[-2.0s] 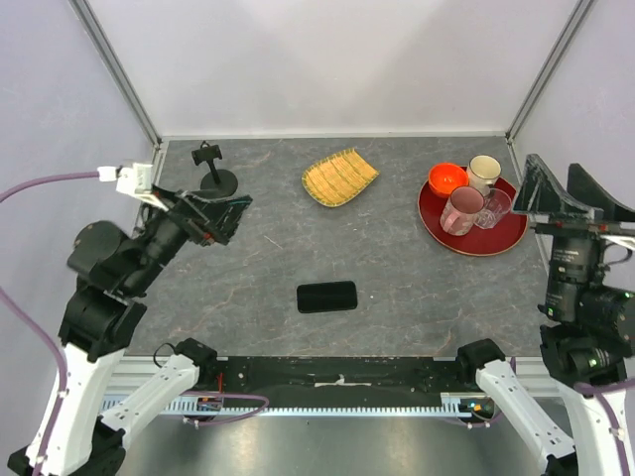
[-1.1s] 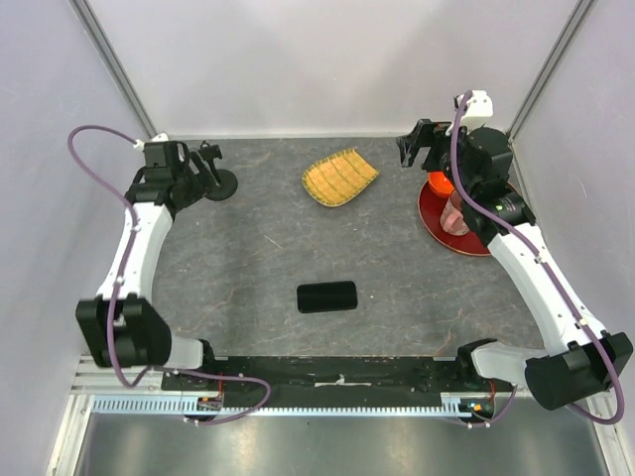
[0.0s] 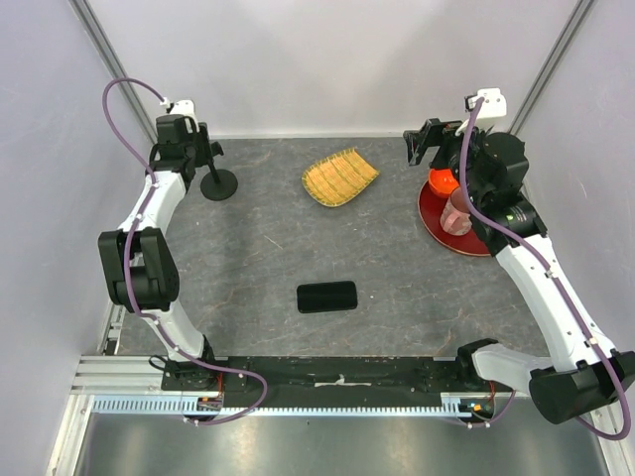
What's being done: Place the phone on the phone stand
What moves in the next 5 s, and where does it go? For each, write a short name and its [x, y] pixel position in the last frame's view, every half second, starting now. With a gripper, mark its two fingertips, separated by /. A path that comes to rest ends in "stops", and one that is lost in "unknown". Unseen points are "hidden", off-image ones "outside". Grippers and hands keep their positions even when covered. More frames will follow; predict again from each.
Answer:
black phone: [326, 297] [326, 297] [326, 297] [326, 297] [326, 297] [326, 297] [326, 299] [326, 299] [326, 299] [326, 299] [316, 308]
black phone stand: [215, 174] [217, 174] [271, 206] [316, 233] [324, 246] [329, 254] [333, 258] stops
robot's left gripper: [190, 153]/[207, 151] [203, 159]/[208, 158] [264, 180]/[268, 180] [303, 215]/[307, 217] [314, 229]/[317, 232] [320, 235]/[323, 239] [323, 241]/[326, 244] [314, 231]/[330, 247] [264, 216]/[289, 220] [269, 281]/[288, 277] [262, 273]/[280, 269]
robot's right gripper: [407, 132]/[446, 127] [408, 133]/[447, 128] [407, 134]/[446, 130] [404, 137]/[442, 133] [394, 153]/[429, 145] [369, 227]/[400, 213] [353, 289]/[381, 272] [328, 319]/[351, 290] [331, 300]/[361, 285] [348, 289]/[374, 285] [327, 295]/[347, 289]

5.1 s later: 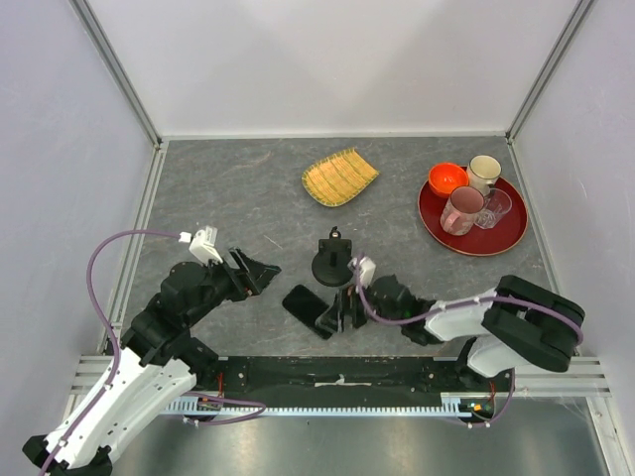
black phone: [312, 311] [302, 317] [302, 317] [302, 317] [301, 317] [300, 317] [310, 309] [314, 286] [316, 282] [307, 314] [307, 324]
robot's left gripper: [260, 273]/[278, 268] [250, 266]/[270, 262] [216, 268]/[233, 265] [217, 270]/[235, 267] [219, 270]/[237, 266] [218, 270]/[237, 266] [207, 266]/[227, 262] [272, 274]/[291, 275] [305, 276]/[307, 276] [307, 303]/[307, 303] [306, 311]/[306, 311]
robot's right gripper: [317, 322]/[335, 311] [297, 326]/[325, 309] [285, 323]/[316, 308] [287, 320]/[317, 306] [287, 321]/[318, 310] [288, 323]/[314, 314] [301, 313]/[326, 301] [300, 301]/[323, 283] [301, 302]/[323, 283] [309, 341]/[320, 314] [306, 348]/[306, 342]

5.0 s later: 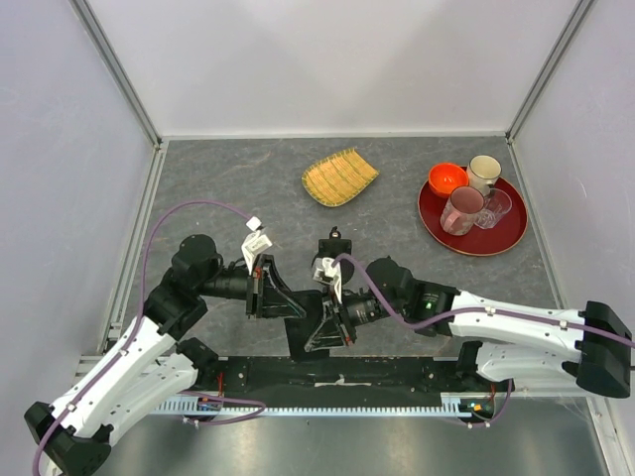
black phone: [307, 325] [330, 267] [335, 265] [336, 268] [332, 275] [328, 292] [328, 293] [345, 286] [388, 267] [378, 266] [369, 265]
robot's left gripper: [306, 310]/[306, 311] [305, 279]/[310, 292] [310, 279]/[311, 289] [311, 279]/[313, 289] [312, 292]/[312, 292] [308, 304]/[308, 304] [308, 307]/[308, 307] [303, 277]/[309, 291] [309, 255]/[323, 262] [315, 246]/[325, 250] [317, 242]/[321, 244]
robot's right gripper: [305, 346]/[305, 343] [318, 285]/[319, 283] [320, 276]/[321, 275] [323, 288]/[324, 286] [319, 284]/[322, 272] [330, 290]/[330, 276] [329, 284]/[330, 276] [342, 274]/[343, 271] [388, 259]/[390, 257] [382, 262]/[384, 259] [363, 259]/[365, 256]

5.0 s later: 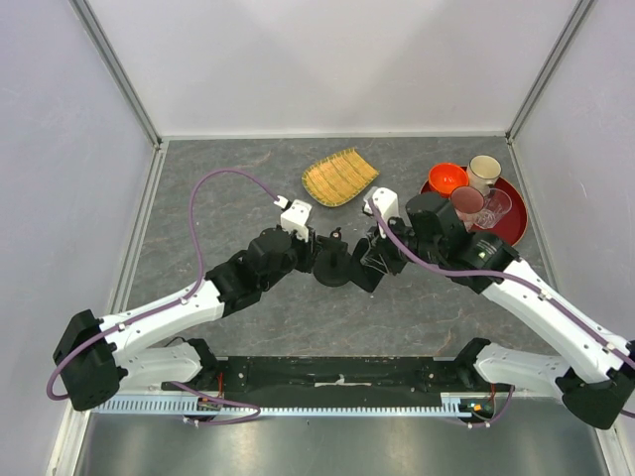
black phone: [369, 265] [351, 255] [334, 256] [327, 263] [323, 259] [321, 256] [321, 253] [322, 250] [319, 249] [315, 248] [319, 241]
black phone stand: [333, 259] [333, 259] [333, 261] [334, 264] [334, 263] [334, 263] [332, 263] [327, 262] [324, 263] [321, 263] [324, 258]
robot's left gripper: [317, 242]/[321, 244] [318, 243]/[318, 243] [319, 248]/[319, 248] [318, 246]/[318, 246] [322, 245]/[322, 245] [321, 245]/[321, 245] [317, 245]/[317, 245] [304, 244]/[304, 244] [299, 245]/[299, 245] [296, 248]/[296, 248] [283, 259]/[295, 262]
robot's right gripper: [363, 258]/[365, 255] [349, 251]/[350, 248] [330, 258]/[330, 254] [321, 265]/[321, 261] [319, 258]/[318, 255] [319, 256]/[318, 253] [318, 255]/[317, 252] [322, 247]/[323, 243] [320, 244]/[322, 242] [313, 245]/[315, 242] [314, 239]/[317, 237]

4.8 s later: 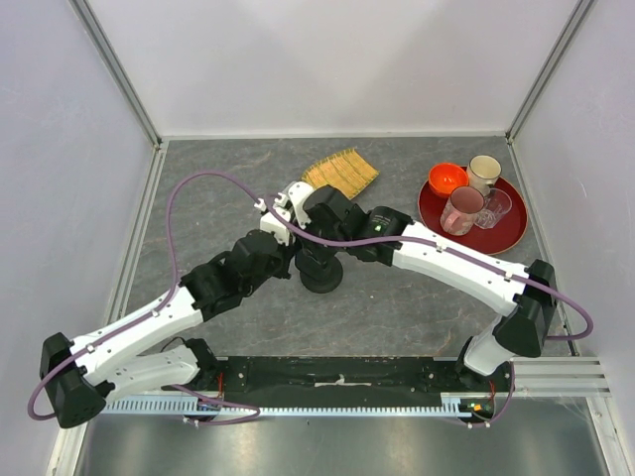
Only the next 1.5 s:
black phone: [314, 248] [326, 234] [332, 232] [332, 234]
black phone stand: [319, 264] [328, 252] stops
robot's left gripper: [294, 251]/[294, 251] [267, 255]/[283, 257] [260, 263]/[276, 267] [253, 258]/[269, 264]
robot's right gripper: [310, 247]/[313, 245] [321, 229]/[325, 225] [334, 240]/[361, 218] [393, 231]/[429, 209]

